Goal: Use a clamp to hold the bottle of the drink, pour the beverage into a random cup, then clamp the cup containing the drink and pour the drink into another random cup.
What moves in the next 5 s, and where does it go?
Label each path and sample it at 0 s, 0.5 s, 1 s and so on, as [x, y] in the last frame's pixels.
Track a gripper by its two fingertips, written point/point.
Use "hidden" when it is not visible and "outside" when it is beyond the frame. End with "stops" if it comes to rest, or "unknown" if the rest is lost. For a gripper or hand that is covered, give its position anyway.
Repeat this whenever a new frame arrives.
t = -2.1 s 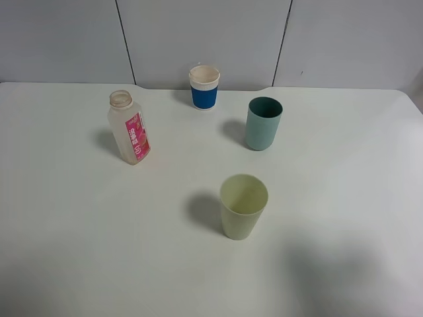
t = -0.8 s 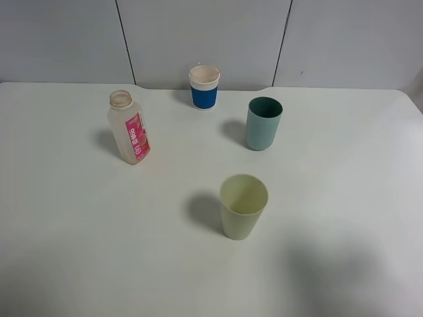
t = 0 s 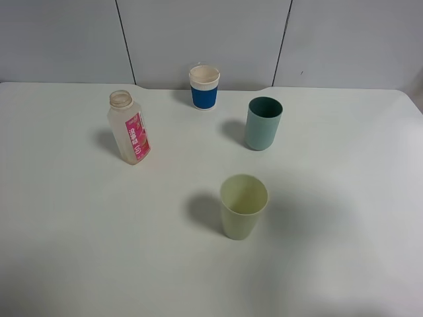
black robot gripper: outside [388, 126]/[387, 119] [355, 134]/[356, 125] [322, 141]/[324, 132] [289, 149]/[292, 138] [272, 149]/[277, 139] [256, 157]/[264, 148] [253, 154]/[269, 143] [255, 138]/[286, 115] [249, 139]/[280, 114] [243, 136]/[272, 111]

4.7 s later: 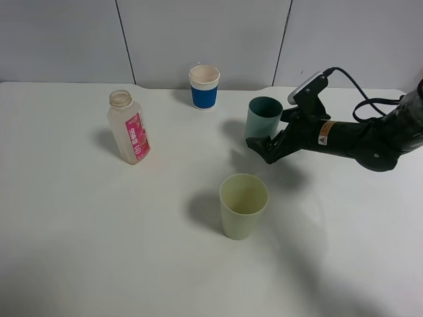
teal plastic cup: [263, 124] [263, 124] [263, 124] [263, 124] [262, 124] [263, 120] [261, 114] [253, 114] [243, 117] [237, 119] [236, 120]
black robot gripper: [247, 141]/[275, 116] [241, 132]/[270, 108] [239, 134]/[268, 110] [237, 137]/[266, 112] [242, 132]/[264, 115] [243, 128]/[265, 111] [242, 126]/[261, 103] [238, 135]/[249, 101] [231, 144]/[234, 101] [228, 147]/[226, 100] [229, 147]/[222, 101]

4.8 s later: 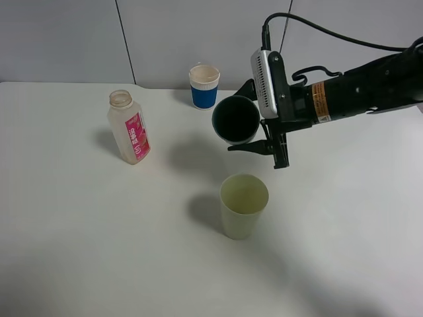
teal plastic cup: [237, 120] [236, 120] [236, 120] [234, 124] [232, 128] [231, 133] [228, 136] [226, 135] stops
black robot gripper: [228, 149]/[225, 101] [230, 145]/[218, 101] [233, 141]/[212, 101] [231, 144]/[207, 104] [231, 149]/[203, 110] [231, 151]/[202, 114] [231, 152]/[199, 119] [232, 150]/[197, 121] [233, 147]/[196, 122] [233, 145]/[196, 123] [233, 142]/[196, 125]

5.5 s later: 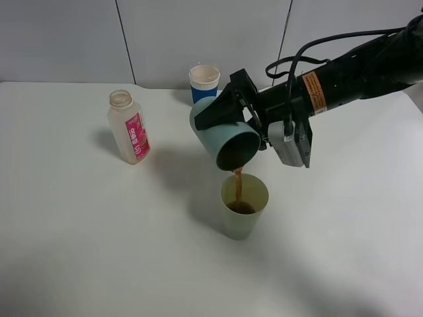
teal plastic cup: [223, 133] [220, 136] [218, 133] [219, 116] [222, 95] [224, 74] [237, 87] [237, 111] [234, 115] [233, 126] [233, 126]
black robot gripper: [233, 139]/[195, 125] [230, 138]/[191, 131] [228, 134]/[190, 131] [221, 122]/[198, 113] [212, 108]/[208, 90] [203, 94]/[219, 67] [214, 100]/[236, 76] [218, 123]/[239, 101] [213, 125]/[236, 105] [214, 136]/[236, 116] [215, 136]/[236, 117]

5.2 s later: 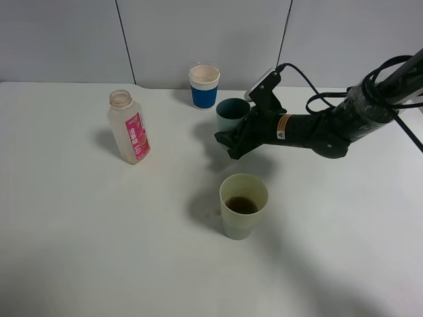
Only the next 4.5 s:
black robot gripper: [215, 136]/[236, 117] [217, 118]/[239, 105] [229, 92]/[248, 83] [283, 47]/[290, 39] [368, 21]/[368, 12] outside outside outside outside outside

